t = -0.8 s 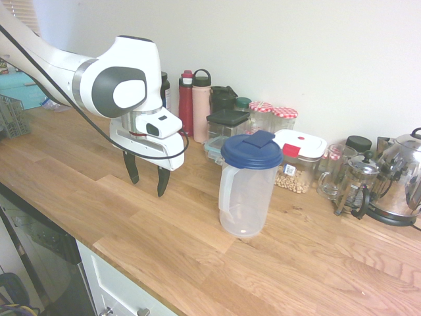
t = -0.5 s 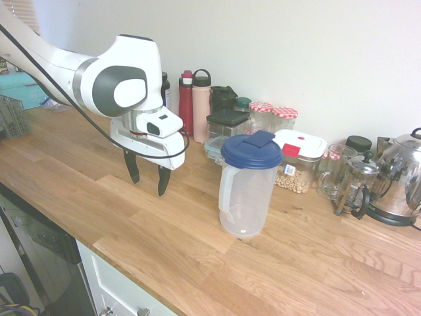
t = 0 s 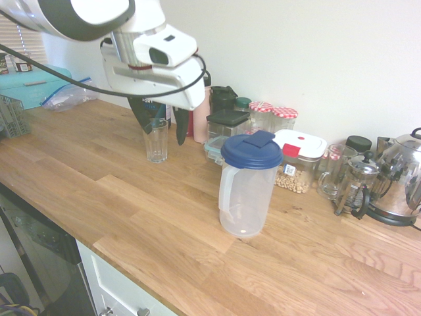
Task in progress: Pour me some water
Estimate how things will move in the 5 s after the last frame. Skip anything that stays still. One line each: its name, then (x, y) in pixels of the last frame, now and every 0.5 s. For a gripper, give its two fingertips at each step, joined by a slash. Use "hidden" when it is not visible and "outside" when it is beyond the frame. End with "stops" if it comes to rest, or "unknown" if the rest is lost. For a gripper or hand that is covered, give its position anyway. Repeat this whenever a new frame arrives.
clear pitcher with blue lid: (249, 184) (249, 184) (249, 185) (250, 185) (251, 185) (252, 183) (252, 181) (242, 167) (208, 140) (181, 122) (175, 132)
gripper: (180, 141)/(151, 132) (225, 158)/(188, 144) (239, 187)/(205, 172) (246, 186)/(213, 172) (253, 190)/(221, 175) (246, 186)/(229, 178) (238, 182)/(234, 180) (234, 166)/(231, 165) (192, 115)/(189, 115) (176, 107)/(174, 107) (169, 110)/(167, 111)

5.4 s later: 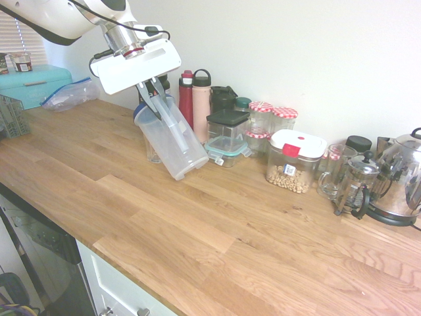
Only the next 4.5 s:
clear pitcher with blue lid: (169, 137) (174, 129) (182, 117) (197, 113) (218, 132) (253, 151) (271, 169) (272, 183) (272, 188) (271, 189)
gripper: (166, 111)/(164, 113) (169, 103)/(167, 104) (172, 94)/(170, 95) (191, 84)/(189, 85) (202, 112)/(199, 111) (239, 144)/(236, 143) (248, 165)/(246, 164) (249, 180)/(247, 178) (249, 185)/(246, 184) (252, 186)/(244, 180)

